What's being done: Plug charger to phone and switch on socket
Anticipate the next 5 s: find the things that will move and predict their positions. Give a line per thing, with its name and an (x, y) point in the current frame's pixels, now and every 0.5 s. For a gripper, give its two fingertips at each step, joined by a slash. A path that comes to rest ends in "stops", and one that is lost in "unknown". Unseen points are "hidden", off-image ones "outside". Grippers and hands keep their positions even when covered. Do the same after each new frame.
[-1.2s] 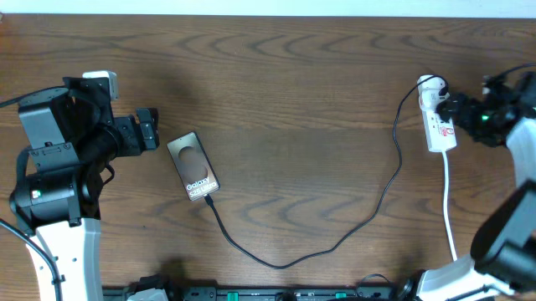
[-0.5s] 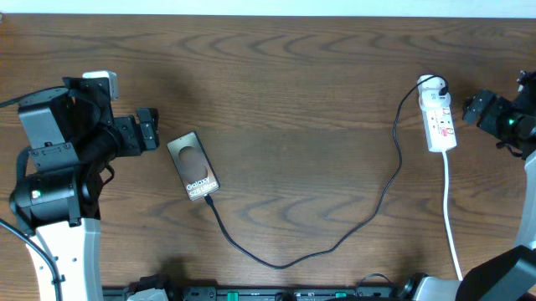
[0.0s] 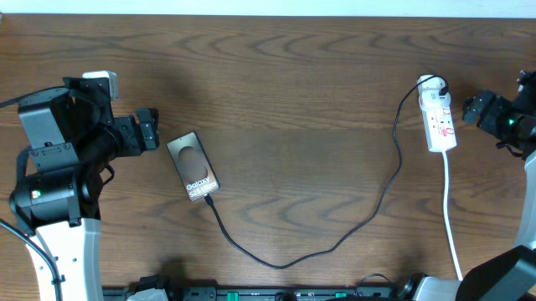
robot's left gripper: (109, 112)/(157, 111) (115, 132)/(164, 132) (115, 128)/(169, 136) (133, 144)/(184, 154) (144, 159)/(191, 168) (144, 170)/(188, 173) (134, 174)/(176, 170) stops
robot's right gripper: (466, 103)/(505, 123) (467, 103)/(505, 123) (467, 103)/(505, 123) (467, 103)/(505, 123) (467, 103)/(505, 123) (467, 104)/(505, 124) (467, 104)/(505, 124) (467, 104)/(505, 124) (467, 104)/(505, 124) (461, 77)/(503, 91) (413, 103)/(461, 107)

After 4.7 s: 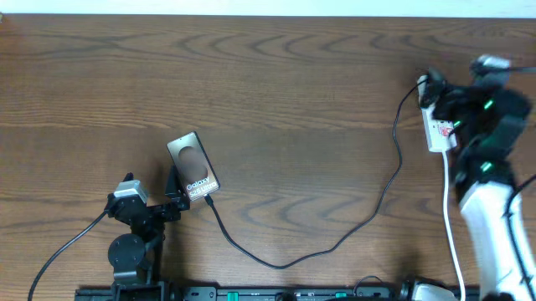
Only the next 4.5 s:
robot's right gripper: (429, 73)/(474, 79) (409, 131)/(456, 135) (397, 173)/(440, 179) (404, 169)/(450, 175) stops

